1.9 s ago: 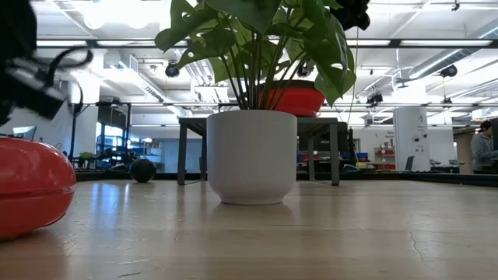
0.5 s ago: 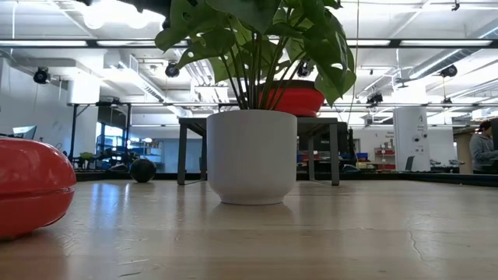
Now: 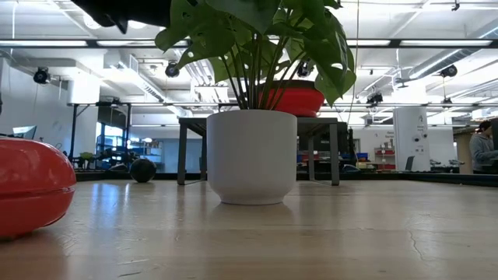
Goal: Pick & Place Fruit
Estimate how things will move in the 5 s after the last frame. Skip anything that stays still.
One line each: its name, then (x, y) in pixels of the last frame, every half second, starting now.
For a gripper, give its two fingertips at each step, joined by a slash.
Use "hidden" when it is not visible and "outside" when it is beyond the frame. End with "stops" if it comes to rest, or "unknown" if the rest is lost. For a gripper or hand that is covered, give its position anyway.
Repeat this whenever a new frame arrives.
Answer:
robot's left gripper: (267, 9)/(267, 9) (289, 7)/(289, 7) outside outside (286, 12)/(292, 4) (258, 19)/(265, 7) (255, 30)/(263, 17) (255, 30)/(262, 17) (254, 32)/(261, 20) (254, 34)/(260, 21) (215, 31)/(214, 17)
robot's right gripper: outside/(270, 0) outside outside outside outside (288, 23)/(291, 27) (298, 41)/(302, 45) (289, 75)/(293, 77) (284, 92)/(289, 94) (287, 77)/(294, 80) (309, 46)/(313, 49)

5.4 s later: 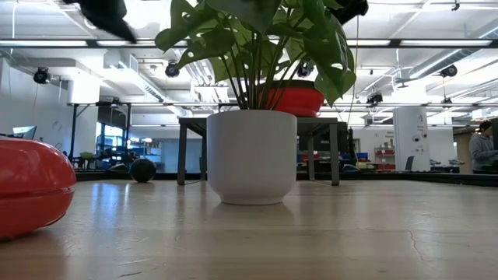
robot's left gripper: (143, 18)/outside (72, 61)/(57, 48) outside outside outside outside (16, 150)/(12, 153) (137, 46)/(141, 45) outside outside outside
robot's right gripper: (323, 29)/(328, 34) (326, 26)/(331, 31) (325, 29)/(330, 34) (325, 29)/(331, 34) (325, 29)/(331, 34) (325, 29)/(331, 34) (325, 29)/(330, 34) (321, 29)/(326, 34) (294, 30)/(296, 36) (267, 7)/(269, 16) outside

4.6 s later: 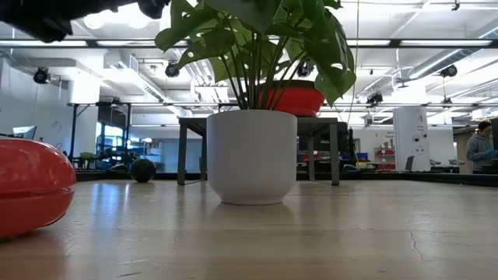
robot's right gripper: outside/(264, 10) outside outside outside outside outside (284, 13)/(284, 13) (298, 55)/(298, 55) (294, 84)/(294, 84) (295, 94)/(295, 94) (295, 93)/(297, 93)

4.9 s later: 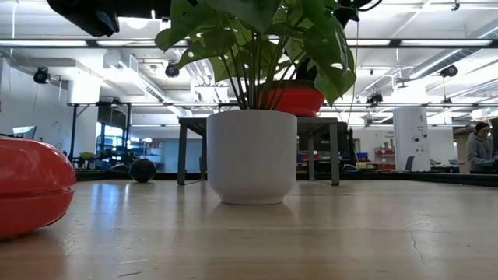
dark round avocado: (142, 170) (142, 170) (142, 170) (142, 170) (142, 170) (142, 170) (142, 170) (142, 170) (144, 170) (141, 169) (137, 150)
robot's left gripper: outside (240, 17)/(251, 18) (178, 30)/(188, 29) (147, 59)/(156, 57) (137, 102)/(150, 102) (128, 140)/(143, 144) (138, 144)/(153, 147) (138, 152)/(153, 157) (137, 158)/(152, 163) (135, 156)/(147, 162) (125, 146)/(135, 151)
robot's right gripper: (295, 94)/(296, 94) (302, 61)/(307, 64) (327, 31)/(334, 38) (333, 29)/(341, 38) (332, 30)/(342, 39) (334, 31)/(342, 40) (334, 32)/(344, 41) (335, 35)/(345, 44) (336, 37)/(344, 45) (338, 42)/(344, 48) (339, 46)/(345, 51)

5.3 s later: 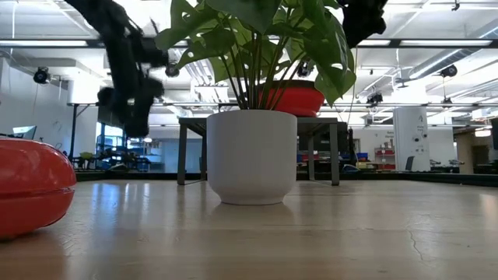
dark round avocado: (137, 126) (168, 78) hidden hidden hidden hidden (272, 33) (272, 33) hidden hidden hidden
robot's left gripper: (128, 120)/(140, 121) (165, 71)/(173, 55) (199, 35)/(197, 6) outside outside outside outside outside outside outside (280, 5)/outside
robot's right gripper: (339, 46)/(344, 51) (324, 27)/(328, 36) outside/(324, 2) outside outside outside outside outside outside outside outside

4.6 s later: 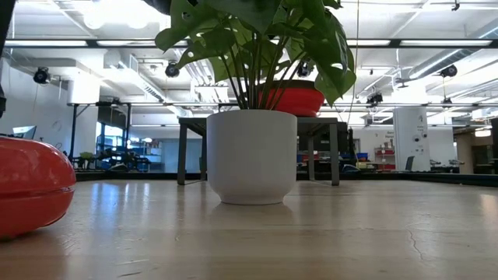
robot's left gripper: outside (267, 5)/outside (226, 3)/outside (219, 13)/outside (220, 14)/outside (221, 15)/outside (220, 19)/outside (185, 37)/outside (86, 48)/(65, 6) (3, 86)/outside outside
robot's right gripper: outside outside (291, 24)/(297, 31) (287, 68)/(295, 73) (290, 85)/(298, 88) (291, 88)/(303, 90) (285, 57)/(295, 62) (307, 46)/(312, 55) (325, 43)/(329, 48) (326, 41)/(330, 46) (336, 45)/(335, 47)

